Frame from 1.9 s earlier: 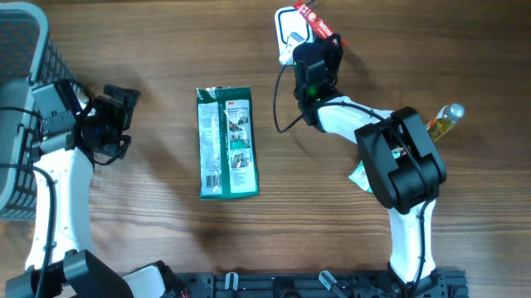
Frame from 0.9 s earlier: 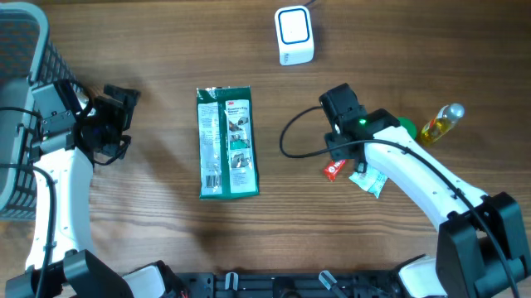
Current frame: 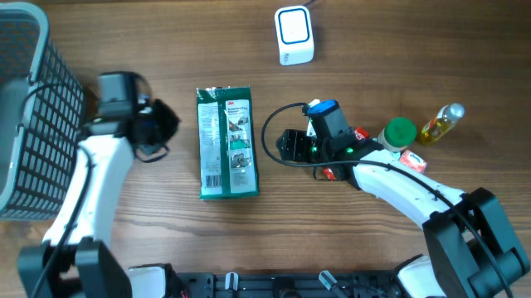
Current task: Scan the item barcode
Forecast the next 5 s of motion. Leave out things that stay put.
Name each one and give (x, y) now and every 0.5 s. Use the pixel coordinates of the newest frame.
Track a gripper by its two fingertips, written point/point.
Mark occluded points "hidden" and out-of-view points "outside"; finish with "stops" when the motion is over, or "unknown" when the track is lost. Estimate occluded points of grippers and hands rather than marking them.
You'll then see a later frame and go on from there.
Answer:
green 3M gloves packet: (227, 142) (229, 142) (246, 144) (255, 145) (256, 146) (264, 119) (272, 85) (281, 50) (290, 16) (301, 50) (312, 85)
robot's left gripper: (175, 125)/(175, 125) (197, 146)/(197, 146) (218, 149)/(219, 148) (224, 150)/(226, 149) (198, 138)/(198, 138) (178, 127)/(213, 122) stops
robot's right gripper: (279, 143)/(303, 145) (277, 143)/(302, 145) (264, 152)/(286, 155) (250, 158)/(259, 160) (256, 162)/(257, 162) (258, 145)/(259, 145) (307, 48)/(308, 48) (291, 17)/(291, 17) (291, 17)/(291, 17) (287, 30)/(287, 29) (315, 58)/(316, 58)

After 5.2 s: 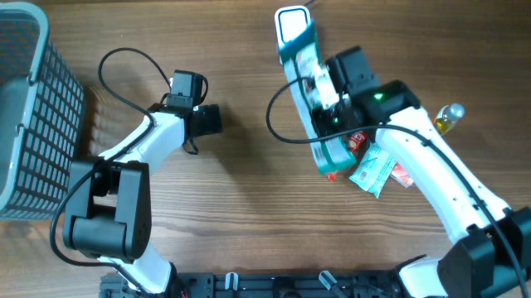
green 3M gloves packet: (316, 99) (309, 123) (303, 148) (301, 153) stops
robot's right gripper: (318, 123)/(321, 122) (298, 147)/(334, 140) (298, 147)/(334, 140) (298, 147)/(334, 140) (333, 88)/(383, 73) (417, 154)/(483, 144) (384, 150)/(437, 138) (365, 157)/(408, 148) stops

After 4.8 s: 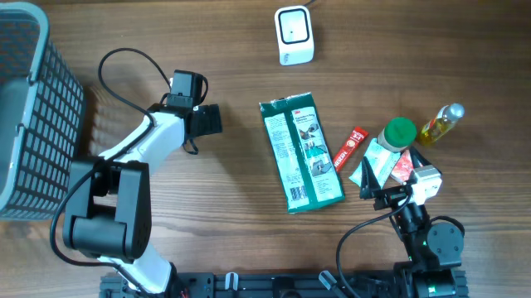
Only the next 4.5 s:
robot's left gripper: (178, 127)/(214, 123) (150, 62)/(196, 56) (88, 168)/(140, 160) (99, 143)/(140, 140) (132, 146)/(168, 143) (144, 159)/(178, 152) stops

